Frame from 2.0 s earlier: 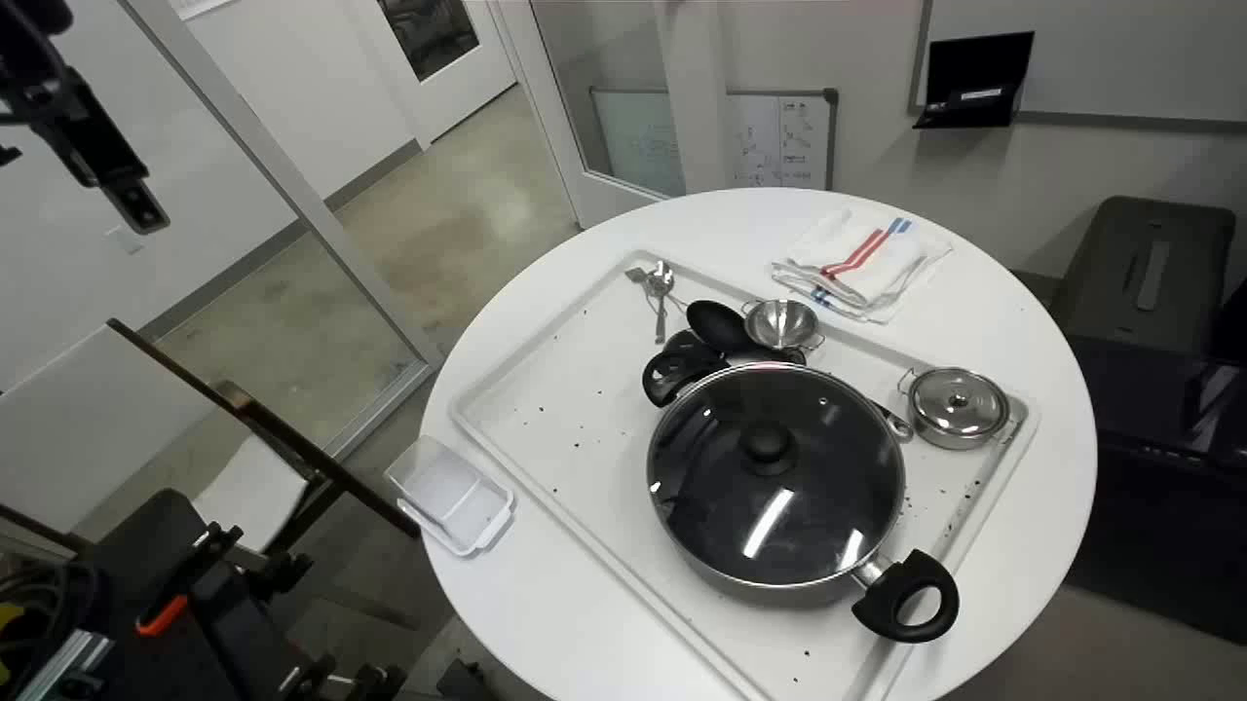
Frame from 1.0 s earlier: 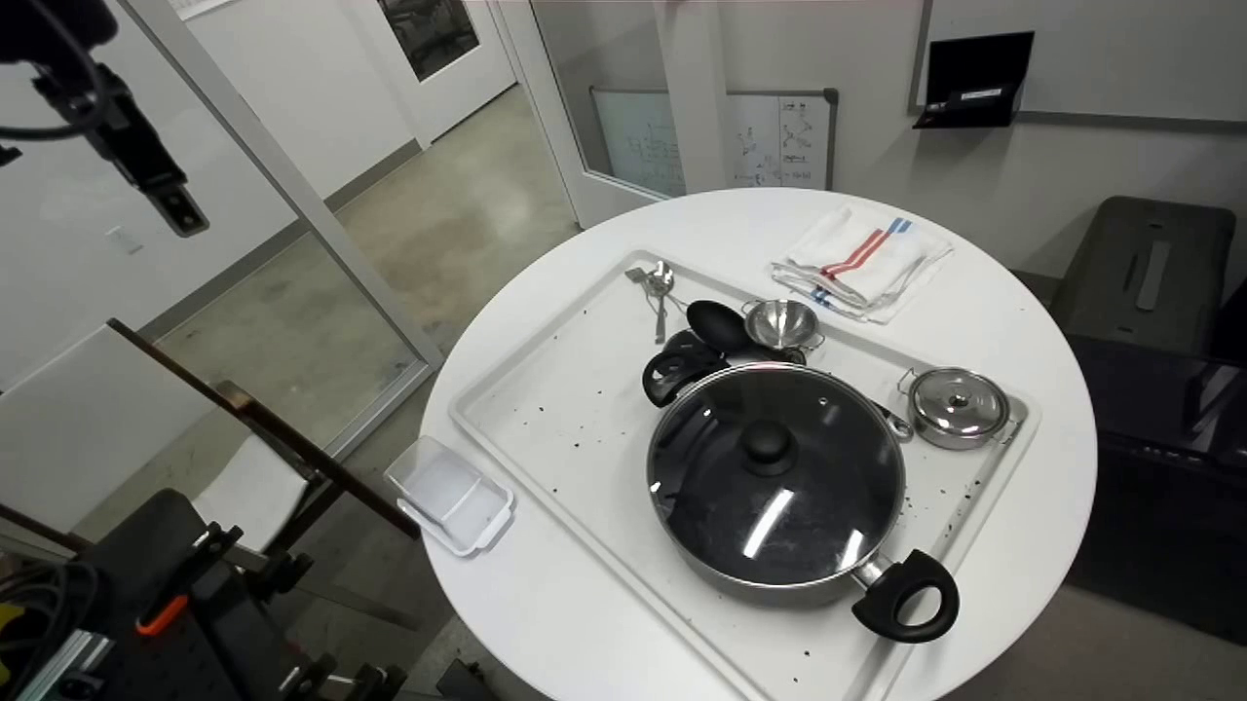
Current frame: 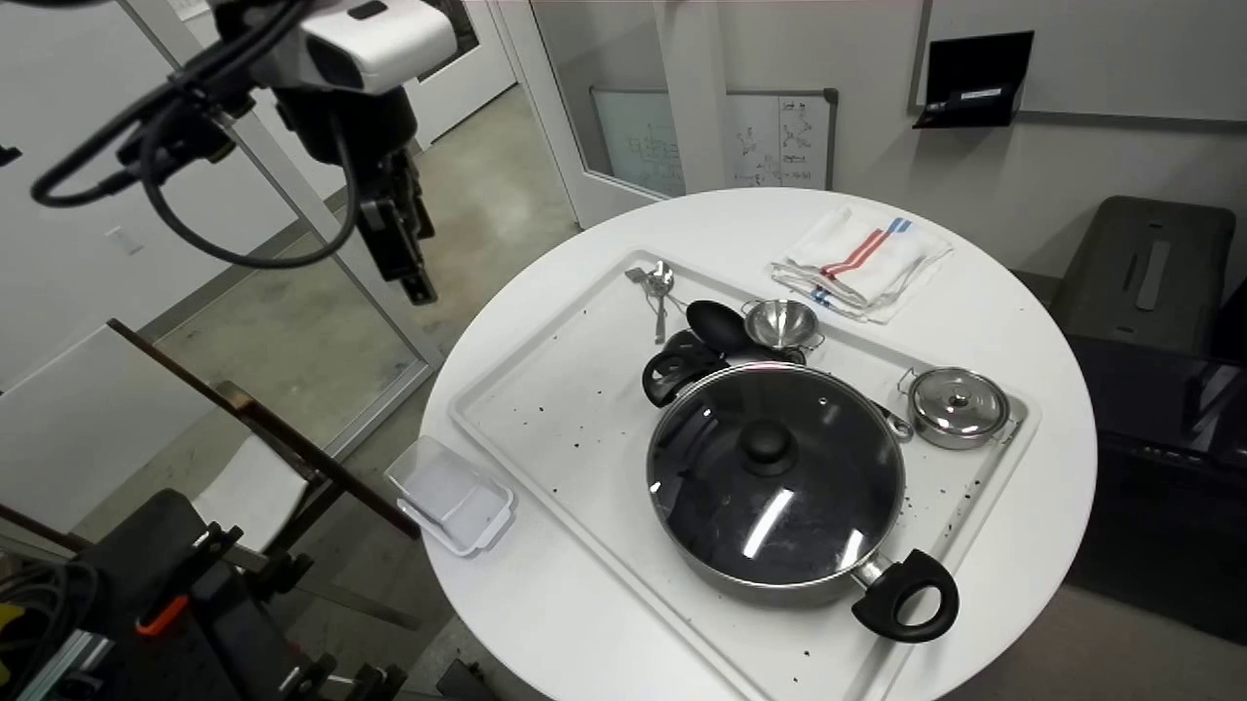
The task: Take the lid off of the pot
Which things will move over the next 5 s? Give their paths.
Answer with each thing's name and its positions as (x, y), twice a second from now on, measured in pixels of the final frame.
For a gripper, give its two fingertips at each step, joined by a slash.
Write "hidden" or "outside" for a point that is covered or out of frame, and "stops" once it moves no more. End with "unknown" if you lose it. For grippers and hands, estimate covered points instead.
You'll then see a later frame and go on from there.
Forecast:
glass lid with black knob: (776, 471) (776, 471) (776, 471) (776, 471) (776, 471) (776, 471) (779, 469) (797, 463) (799, 443) (773, 394) (706, 354)
large black two-handled pot: (779, 483) (779, 483) (779, 483) (779, 483) (779, 483) (779, 483) (783, 481) (799, 476) stops
gripper: (428, 301)/(426, 241) (538, 323)/(558, 256) (628, 368)/(670, 301) (683, 419)/(740, 356) (732, 444)/(796, 383) (751, 460)/(816, 402) (755, 463)/(811, 413) (773, 459)/(807, 428) (779, 441)/(812, 408) (753, 393)/(783, 355) (684, 352)/(705, 313)

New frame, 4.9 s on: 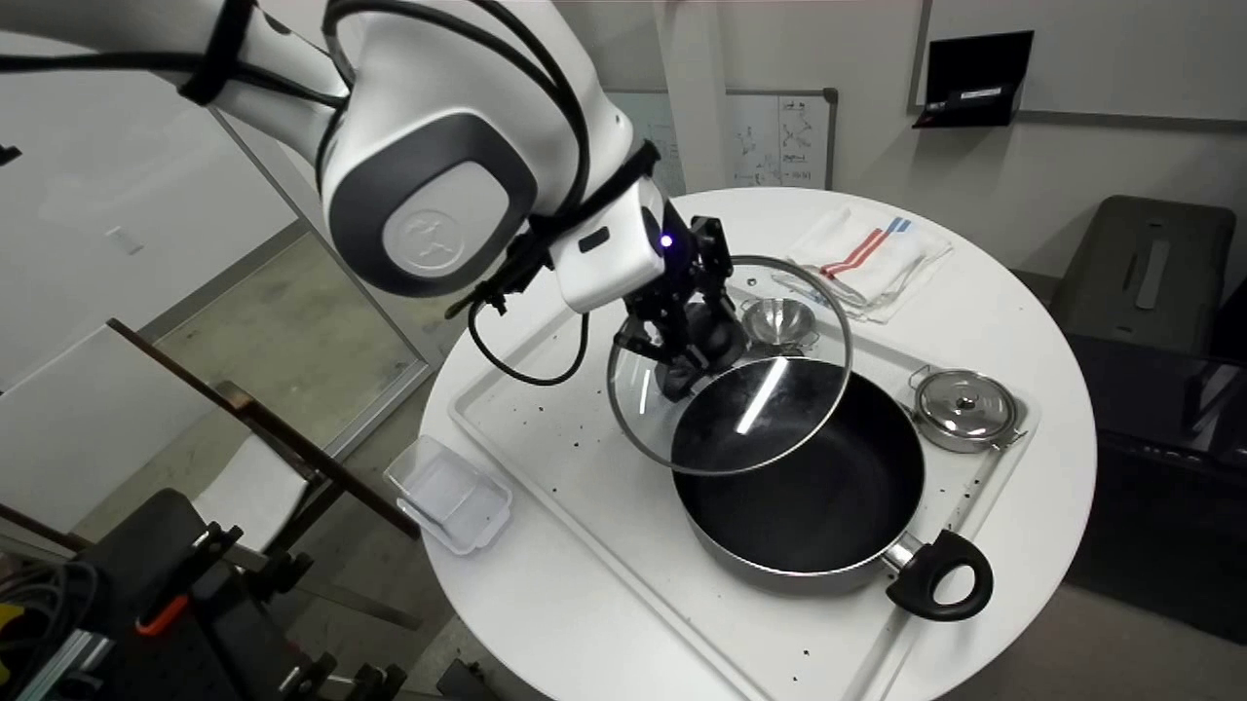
glass lid with black knob: (729, 364) (644, 326) (581, 312) (582, 340) (584, 368) (578, 381) (567, 383) (566, 387) (575, 393) (582, 399) (587, 406)
gripper: (706, 364)/(730, 325) (630, 323)/(643, 288) (569, 303)/(574, 274) (551, 328)/(554, 301) (569, 368)/(571, 342) (570, 374)/(572, 349) (550, 374)/(550, 349) (562, 385)/(564, 359) (571, 391)/(573, 364) (576, 396)/(579, 369) (578, 400)/(581, 368)

